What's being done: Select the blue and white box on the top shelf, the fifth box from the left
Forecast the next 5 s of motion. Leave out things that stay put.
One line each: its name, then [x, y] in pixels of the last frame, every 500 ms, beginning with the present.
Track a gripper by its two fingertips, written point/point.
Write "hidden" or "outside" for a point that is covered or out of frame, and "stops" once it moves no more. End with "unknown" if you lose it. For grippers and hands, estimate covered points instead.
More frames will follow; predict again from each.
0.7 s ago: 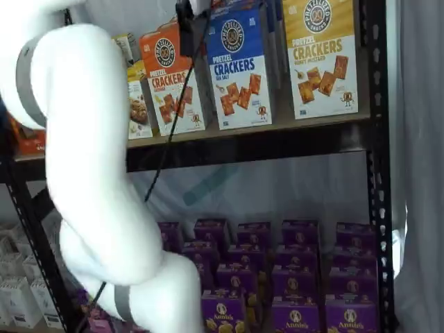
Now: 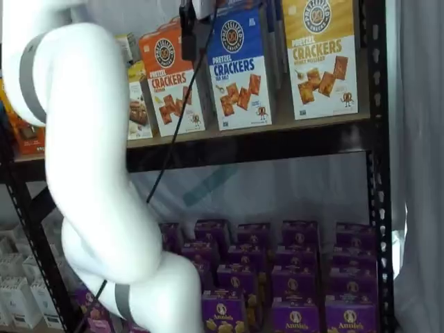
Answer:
blue and white pretzel crackers box: [240, 67] [240, 67] [240, 67] [240, 67] [240, 67] [240, 67] [239, 67] [239, 68] [237, 68] [236, 69] [229, 77]
robot gripper: [189, 60]/[204, 54] [181, 46]/[196, 41] [184, 35]/[198, 31] [202, 32]/[214, 28] [214, 37]/[225, 33] [219, 44]/[228, 39] [220, 45]/[227, 40] [221, 45]/[226, 41] [220, 45]/[225, 41] [219, 45]/[223, 41] [212, 50]/[217, 46]

